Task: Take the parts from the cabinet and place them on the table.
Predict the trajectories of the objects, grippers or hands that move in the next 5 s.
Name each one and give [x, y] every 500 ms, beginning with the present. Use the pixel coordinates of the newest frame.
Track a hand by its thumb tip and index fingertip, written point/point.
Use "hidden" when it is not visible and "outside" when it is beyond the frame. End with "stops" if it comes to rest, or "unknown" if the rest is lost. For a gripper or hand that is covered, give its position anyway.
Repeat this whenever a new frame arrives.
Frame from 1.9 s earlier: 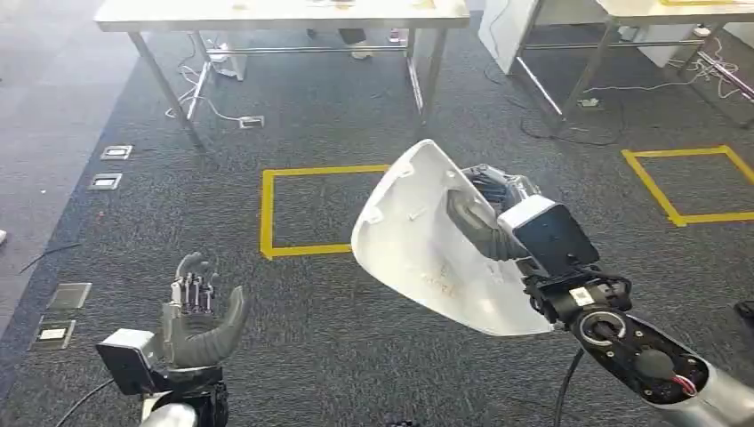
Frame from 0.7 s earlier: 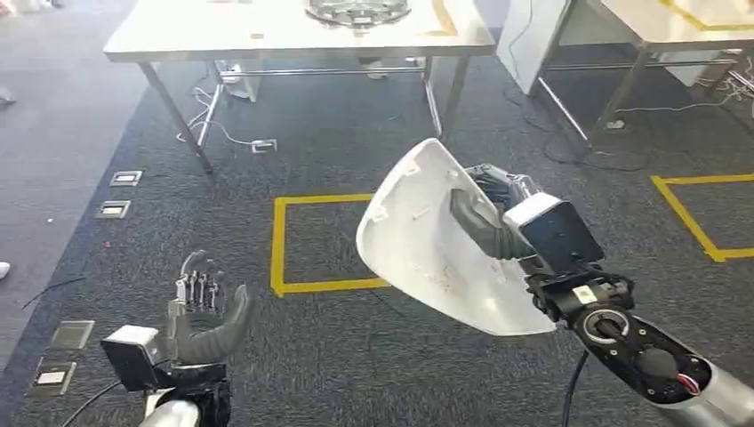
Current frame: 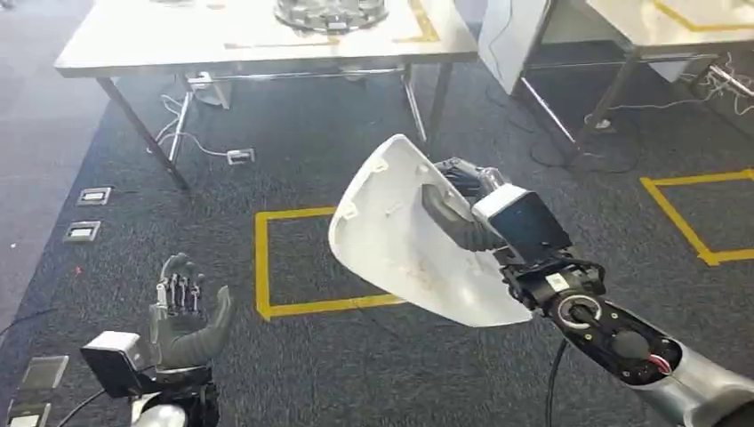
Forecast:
white plastic mirror cover: [418, 237] [434, 238] [415, 239] [432, 239] [421, 237] [449, 237] [432, 231] [437, 225] [446, 219] [456, 209] [438, 205]
left robot hand: [224, 287]/[181, 255] [240, 283]/[199, 249] [227, 288]/[186, 255] [244, 284]/[203, 251] [230, 289]/[187, 256] [250, 282]/[210, 248] [233, 284]/[191, 250] [236, 284]/[195, 249] [244, 280]/[203, 246] [254, 275]/[213, 241] [245, 280]/[203, 245]
right robot hand: [425, 186]/[434, 168] [439, 188]/[448, 169] [416, 189]/[425, 170] [436, 190]/[445, 171] [425, 188]/[435, 169] [458, 188]/[468, 170] [441, 182]/[450, 164] [447, 175]/[457, 158] [458, 169]/[468, 152] [469, 159]/[480, 142] [452, 154]/[464, 136]

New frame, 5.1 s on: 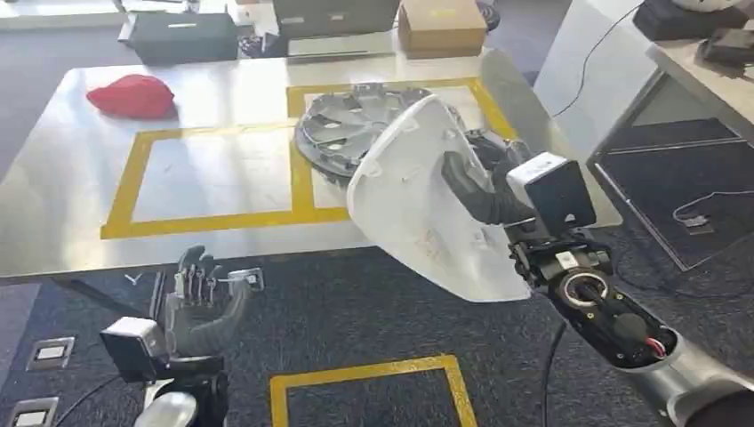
white plastic mirror cover: [434, 204] [447, 206] [421, 204] [395, 202] [369, 201] [312, 201] [268, 202] [228, 209] [217, 211] [208, 211] [208, 201]
left robot hand: [243, 281]/[200, 247] [257, 277]/[217, 243] [256, 276]/[216, 242] [256, 275]/[216, 241] [256, 274]/[216, 239] [271, 272]/[226, 239] [289, 276]/[246, 241] [319, 280]/[278, 247] [331, 285]/[294, 252] [336, 286]/[300, 254] [330, 282]/[293, 249]
right robot hand: [448, 153]/[459, 136] [458, 157]/[469, 139] [423, 156]/[432, 136] [388, 155]/[394, 133] [353, 153]/[357, 130] [288, 156]/[293, 133] [240, 161]/[245, 137] [192, 176]/[198, 150] [181, 182]/[193, 154] [171, 184]/[185, 155] [172, 173]/[186, 144]

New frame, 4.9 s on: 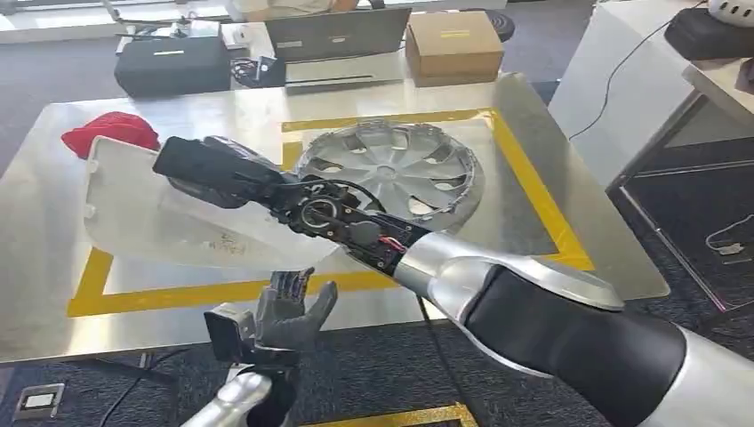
white plastic mirror cover: [205, 206] [219, 182] [224, 165] [232, 163] [232, 163] [233, 163] [233, 163] [233, 163] [253, 160] [220, 191] [213, 209]
left robot hand: [331, 282]/[295, 249] [325, 281]/[289, 249] [320, 280]/[287, 247] [320, 280]/[287, 247] [321, 280]/[288, 247] [322, 280]/[289, 247] [318, 281]/[285, 247] [313, 282]/[282, 247] [328, 278]/[296, 244] [326, 282]/[293, 248] [336, 285]/[303, 251]
right robot hand: [168, 179]/[183, 150] [184, 147]/[198, 121] [188, 129]/[201, 103] [198, 125]/[211, 100] [200, 124]/[212, 99] [201, 124]/[213, 99] [201, 125]/[214, 100] [201, 126]/[214, 100] [223, 122]/[236, 97] [191, 157]/[209, 129] [180, 176]/[197, 147]

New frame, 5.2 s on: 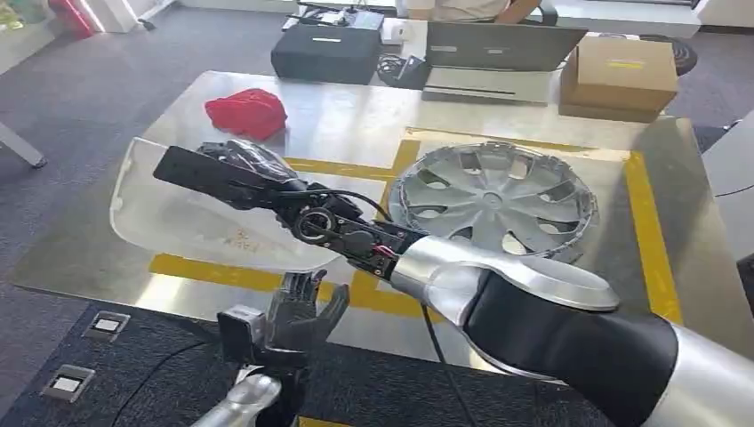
white plastic mirror cover: [220, 210] [240, 195] [241, 171] [244, 171] [248, 178] stops
left robot hand: [344, 285]/[311, 251] [358, 291]/[329, 255] [359, 289]/[332, 251] [361, 290]/[339, 252] [355, 292]/[347, 254] [339, 293]/[345, 254] [314, 298]/[325, 259] [273, 309]/[291, 268] [256, 305]/[271, 265] [238, 300]/[252, 262] [224, 296]/[237, 259]
right robot hand: [184, 177]/[199, 147] [201, 165]/[217, 138] [200, 141]/[216, 111] [195, 133]/[207, 91] [198, 135]/[202, 83] [216, 137]/[209, 90] [250, 137]/[239, 93] [303, 133]/[290, 90] [371, 130]/[356, 76] [439, 127]/[423, 62] [481, 137]/[463, 65]

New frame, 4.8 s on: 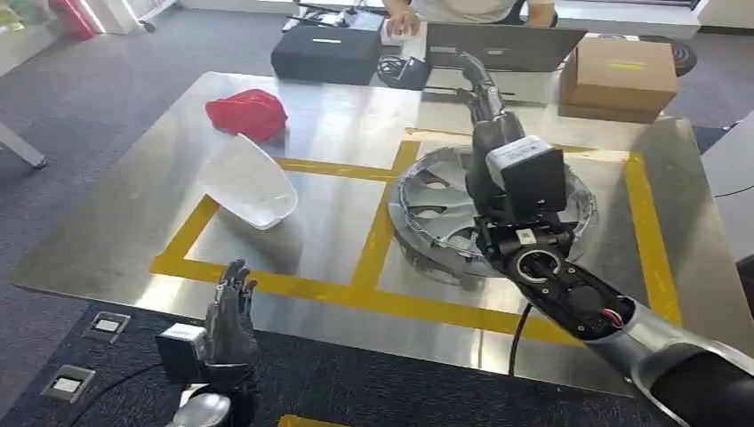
white plastic mirror cover: [249, 182] [249, 182] [249, 182] [251, 185] [254, 190] [190, 199] [193, 205] [177, 210] [185, 213] [167, 220] [149, 227]
left robot hand: [227, 297]/[240, 261] [218, 293]/[232, 257] [214, 290]/[229, 254] [217, 286]/[232, 250] [222, 281]/[237, 245] [217, 284]/[231, 249] [224, 281]/[238, 245] stops
right robot hand: [479, 125]/[463, 54] [483, 155]/[462, 81] [489, 171]/[468, 96] [500, 177]/[480, 101] [514, 180]/[494, 105] [511, 182]/[490, 106] [520, 184]/[500, 107] [522, 186]/[502, 107] [531, 189]/[511, 110] stops

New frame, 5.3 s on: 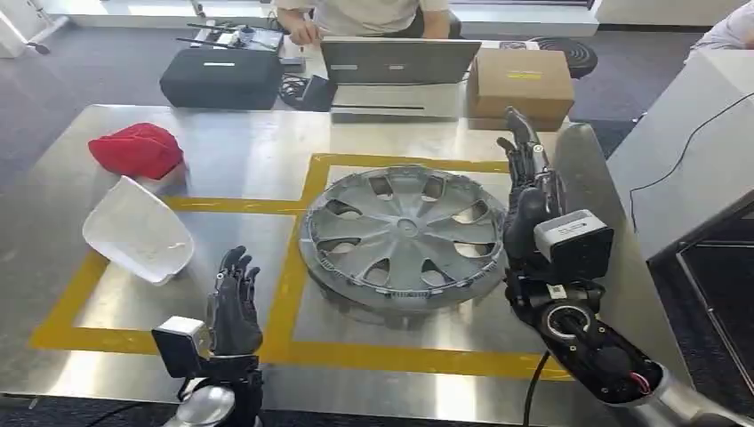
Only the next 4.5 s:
white plastic mirror cover: [138, 231] [138, 231] [143, 229] [123, 221] [132, 199] [131, 177] [132, 158] [134, 138] [178, 113] [166, 97]
right robot hand: [529, 190]/[510, 109] [528, 188]/[508, 106] [551, 191]/[531, 110] [528, 187]/[508, 107] [546, 189]/[529, 109] [535, 185]/[519, 107] [533, 182]/[518, 104] [536, 179]/[523, 101] [561, 186]/[549, 109] [557, 182]/[545, 103]

